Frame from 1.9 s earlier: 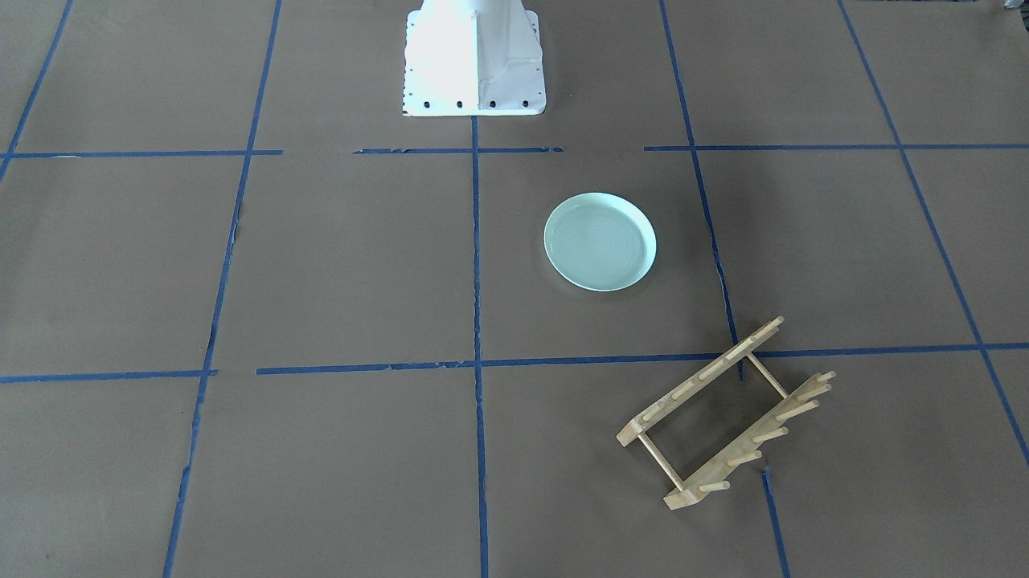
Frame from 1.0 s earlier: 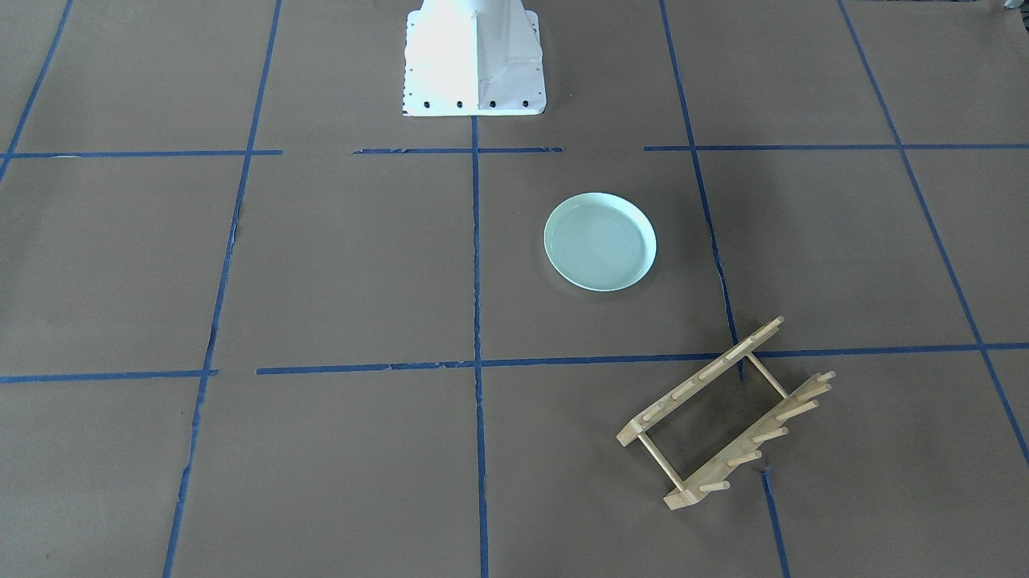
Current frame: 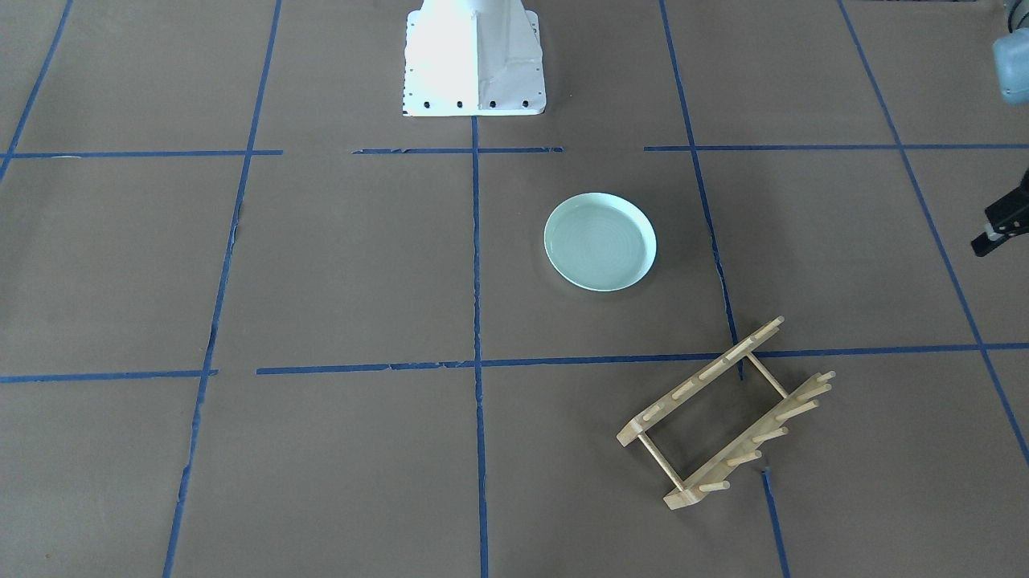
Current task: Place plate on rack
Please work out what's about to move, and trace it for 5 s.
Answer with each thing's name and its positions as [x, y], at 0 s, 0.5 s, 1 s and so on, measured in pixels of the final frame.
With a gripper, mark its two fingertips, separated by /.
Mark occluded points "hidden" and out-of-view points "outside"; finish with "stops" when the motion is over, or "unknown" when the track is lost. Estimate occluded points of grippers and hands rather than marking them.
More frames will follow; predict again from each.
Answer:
robot's left gripper: outside/[979, 251] [820, 274]/[757, 266] [656, 256]/[600, 273] [599, 258]/[550, 282] [582, 250]/[541, 271] [564, 257]/[551, 264] [562, 258]/[555, 262] [563, 260]/[560, 262] [558, 258]/[556, 258] [534, 241]/[532, 242] [545, 213]/[543, 212]

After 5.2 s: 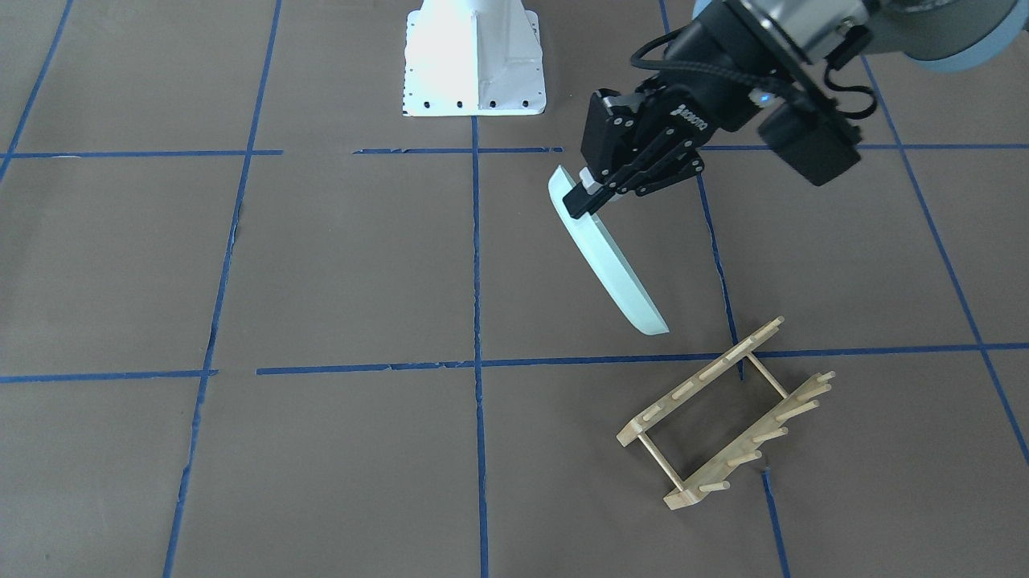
pale green plate: [608, 250] [709, 320] [810, 389] [804, 422] [775, 443] [753, 447] [741, 441] [729, 437] [718, 436] [707, 435] [707, 435]
robot's left gripper: [573, 213]/[572, 212] [710, 292]/[708, 292] [815, 363]/[815, 363] [784, 387]/[784, 387] [772, 412]/[771, 411] [745, 421]/[744, 421] [737, 416]/[737, 416] [718, 414]/[717, 413] [724, 414]/[715, 411] [759, 399]/[737, 395] [871, 360]/[817, 358]

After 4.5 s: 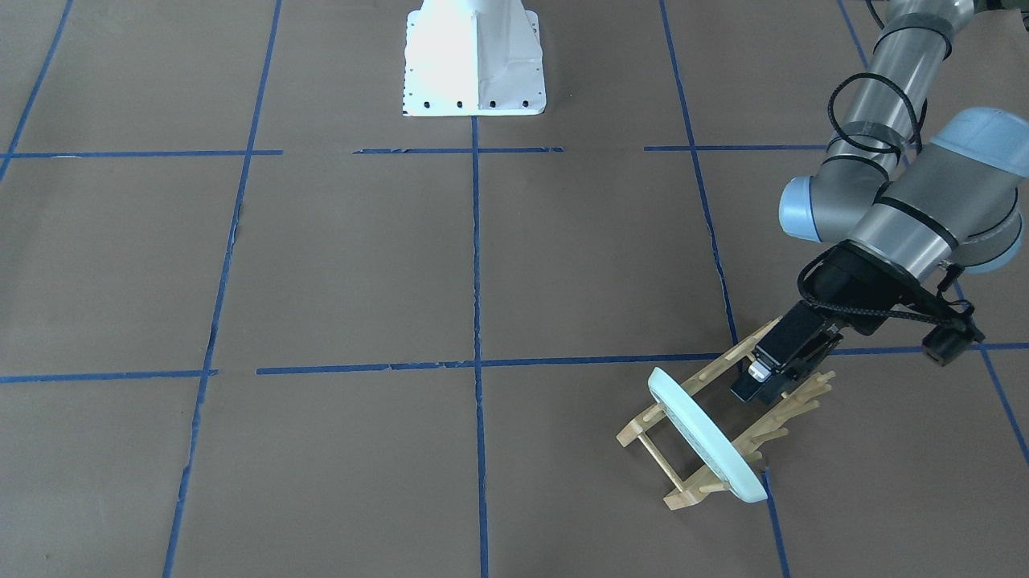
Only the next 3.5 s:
robot's left gripper: [757, 400]/[736, 396] [867, 361]/[814, 359] outside/[990, 309] outside outside outside outside outside

